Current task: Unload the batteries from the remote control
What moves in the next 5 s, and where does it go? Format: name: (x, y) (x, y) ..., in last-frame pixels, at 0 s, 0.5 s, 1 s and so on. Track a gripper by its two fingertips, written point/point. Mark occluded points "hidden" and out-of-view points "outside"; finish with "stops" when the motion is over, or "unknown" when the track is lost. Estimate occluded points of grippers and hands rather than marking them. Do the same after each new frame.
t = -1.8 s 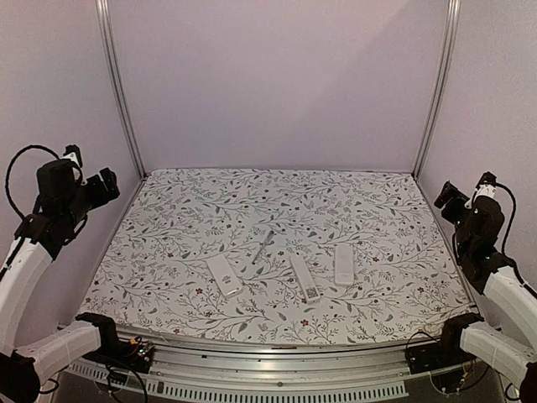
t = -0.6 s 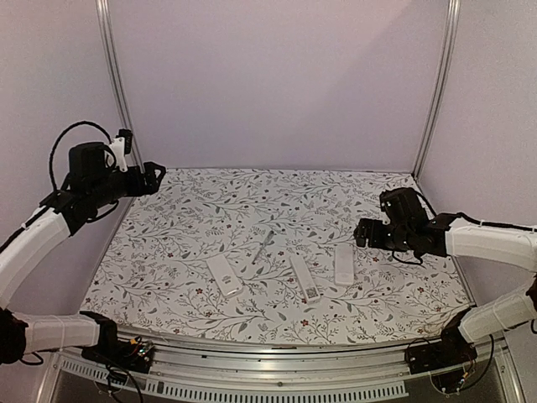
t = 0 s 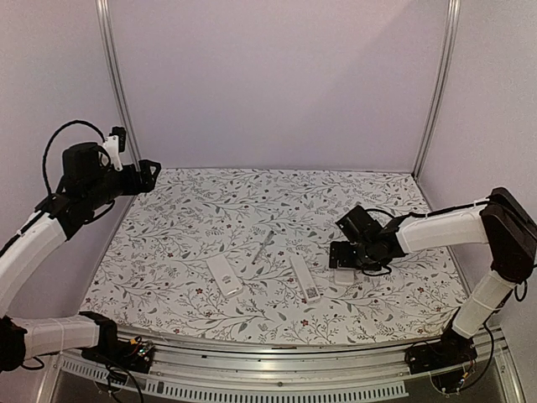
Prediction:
white remote control: (344, 264) (344, 264) (344, 264) (345, 266) (337, 263) (310, 252) (289, 245) (279, 246) (274, 248) (271, 248) (268, 248)
robot's left gripper: (131, 169)/(160, 167) (132, 169)/(160, 166) (132, 170)/(160, 166) (132, 170)/(161, 167) (192, 191)/(219, 194) (237, 219)/(257, 222) (254, 233)/(267, 231) (261, 240)/(267, 236) (262, 242)/(266, 238) (260, 242)/(264, 238) (261, 243)/(262, 240)
robot's right gripper: (331, 259)/(363, 262) (329, 267)/(358, 267) (333, 267)/(355, 268) (336, 269)/(355, 269) (332, 268)/(350, 265) (305, 260)/(321, 251) (283, 257)/(298, 245) (272, 259)/(287, 246) (268, 261)/(282, 247) (267, 263)/(280, 249) (267, 265)/(281, 250)

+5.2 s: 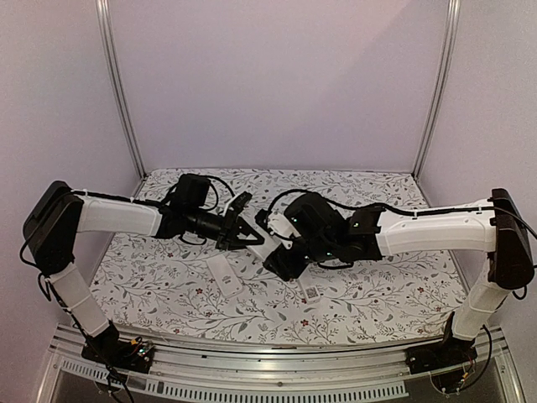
white remote control: (267, 248) (260, 244) (237, 209) (234, 200) stops
small white battery cover: hidden (277, 259) (257, 219) (253, 209) stops
robot's left gripper: (261, 243)/(262, 241) (252, 235)/(253, 234) (222, 198)/(222, 197) (218, 192)/(218, 190) stops
robot's right gripper: (265, 266)/(282, 248) (263, 257)/(291, 235) (282, 214)/(310, 214) (261, 209)/(280, 211) (250, 207)/(265, 208) (249, 207)/(261, 208) (251, 204)/(260, 206) (252, 204)/(258, 206) stops

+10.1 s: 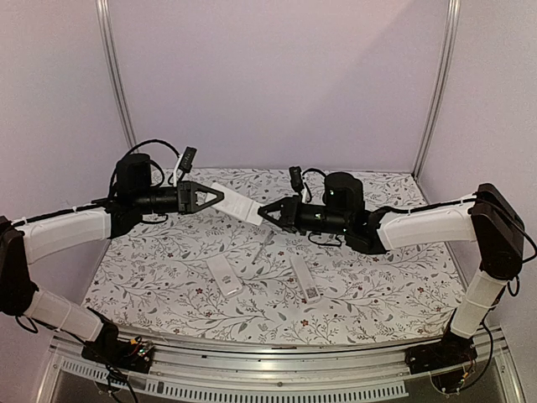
white remote control: (237, 203) (236, 202) (235, 202) (232, 200) (215, 190) (192, 178) (189, 184) (189, 184) (193, 187) (198, 191) (209, 203)
small white battery cover: (257, 213) (256, 212) (256, 212) (260, 212) (281, 209) (342, 227) (355, 234) (354, 245) stops
robot's left gripper: (222, 197)/(223, 196) (222, 196)/(223, 196) (221, 195)/(222, 194) (217, 193)/(217, 192) (199, 183)/(200, 182) (178, 173)/(180, 173) (177, 178)/(179, 177) (177, 178)/(179, 178) (177, 178)/(179, 178) (177, 178)/(179, 178) (198, 195)/(201, 195)
robot's right gripper: (260, 211)/(263, 213) (259, 211)/(261, 212) (259, 209)/(260, 209) (262, 209)/(263, 210) (286, 203)/(287, 204) (345, 221)/(346, 222) (355, 228)/(356, 229) (357, 237)/(358, 237) (352, 237)/(359, 242) (352, 235)/(360, 240) (362, 208)/(373, 214)

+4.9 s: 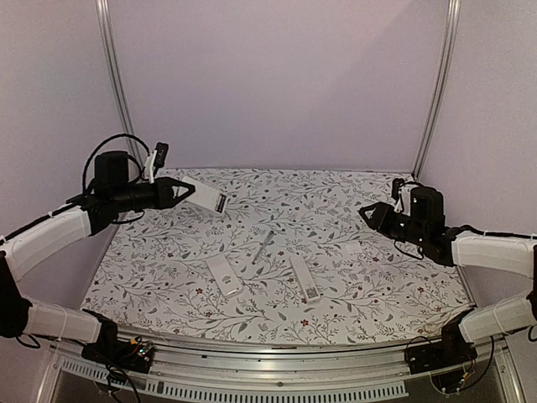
white remote control: (203, 195) (249, 256) (269, 290) (271, 292) (267, 296) stops
robot's left gripper: (191, 189)/(194, 189) (244, 246)/(245, 247) (267, 278)/(269, 280) (265, 278)/(270, 281) (258, 273)/(267, 279) (251, 236)/(269, 246) (245, 219)/(269, 223) (244, 238)/(261, 242) (249, 244)/(261, 248) (254, 248)/(261, 251) (256, 249)/(258, 250)
robot's right gripper: (361, 211)/(371, 217) (367, 210)/(379, 215) (370, 216)/(383, 221) (370, 217)/(383, 222) (370, 222)/(383, 227) stops

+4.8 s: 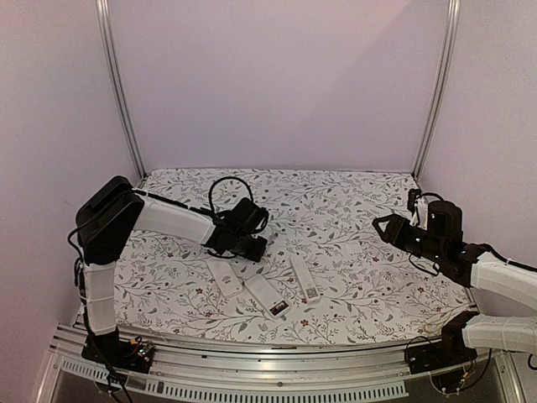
thin clear-handled screwdriver: (265, 247) (264, 247) (261, 230) (278, 222) (289, 224) (290, 226) (290, 227) (289, 228) (286, 230) (295, 235) (297, 257)
robot's left gripper: (254, 248)/(259, 250) (257, 249)/(258, 250) (252, 232)/(253, 233) (272, 232)/(273, 233) (277, 239)/(277, 240) (279, 239)/(279, 240) (278, 241)/(279, 241) (277, 243)/(278, 244) (275, 243)/(276, 243) (261, 237)/(282, 251) (238, 270)/(252, 267)
robot's right gripper: (374, 222)/(386, 228) (374, 221)/(386, 228) (369, 220)/(386, 229) (337, 214)/(349, 217) (303, 219)/(310, 220) (295, 219)/(300, 221) (295, 219)/(299, 222) (290, 216)/(293, 220) (288, 222)/(290, 224) (297, 224)/(298, 226) (305, 244)/(307, 244)

